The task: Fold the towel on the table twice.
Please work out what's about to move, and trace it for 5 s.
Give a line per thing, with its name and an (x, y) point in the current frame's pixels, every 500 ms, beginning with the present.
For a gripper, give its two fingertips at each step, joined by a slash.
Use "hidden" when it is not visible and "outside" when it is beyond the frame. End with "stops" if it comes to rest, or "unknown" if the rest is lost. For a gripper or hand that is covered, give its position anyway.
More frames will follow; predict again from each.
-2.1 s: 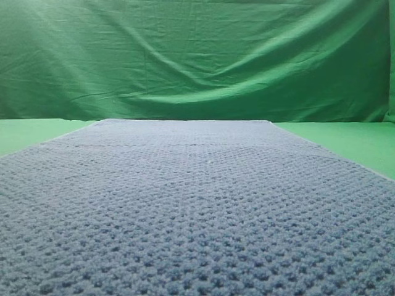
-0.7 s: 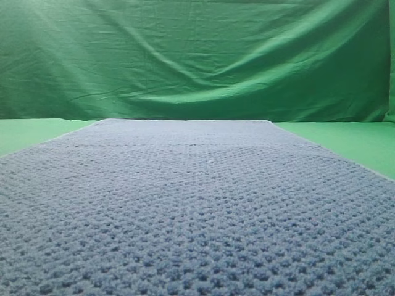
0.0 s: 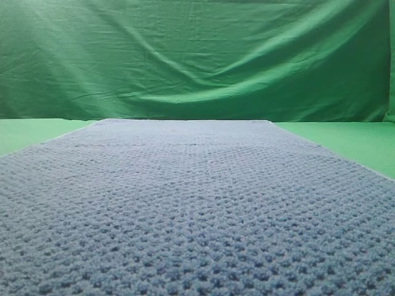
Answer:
left black gripper: outside outside outside outside outside outside outside (11, 114)/(42, 112) (3, 130)/(63, 128) (7, 145)/(64, 143) (18, 146)/(58, 145)
right black gripper: outside outside outside outside outside outside (348, 64)/(359, 66) (304, 112)/(337, 117) (275, 129)/(337, 136) (276, 142)/(330, 146) (284, 142)/(322, 145)

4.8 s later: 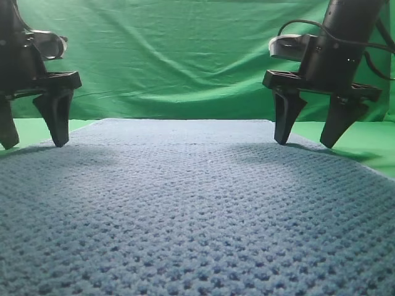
blue waffle-textured towel: (196, 208) (196, 208) (195, 167) (193, 122) (191, 96) (189, 69) (195, 69) (197, 73) (197, 78) (197, 99) (199, 122)
left black gripper: (12, 146)/(61, 145) (31, 146)/(53, 144) (63, 81)/(71, 79) outside outside outside outside outside outside outside outside
right black gripper: (280, 142)/(327, 146) (291, 142)/(312, 144) (285, 81)/(293, 82) outside outside outside outside outside outside outside outside

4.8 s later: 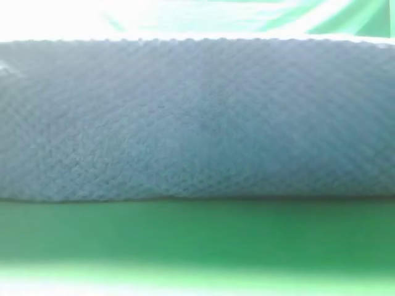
blue waffle-textured towel: (197, 118) (201, 130) (202, 136) (198, 149) stops
left black gripper: outside outside (41, 105)/(52, 101) (36, 107)/(54, 101) (28, 68)/(79, 52) outside outside outside outside outside outside
right black gripper: outside outside (316, 83)/(325, 84) (307, 86)/(339, 90) (305, 33)/(351, 41) outside outside outside outside outside outside

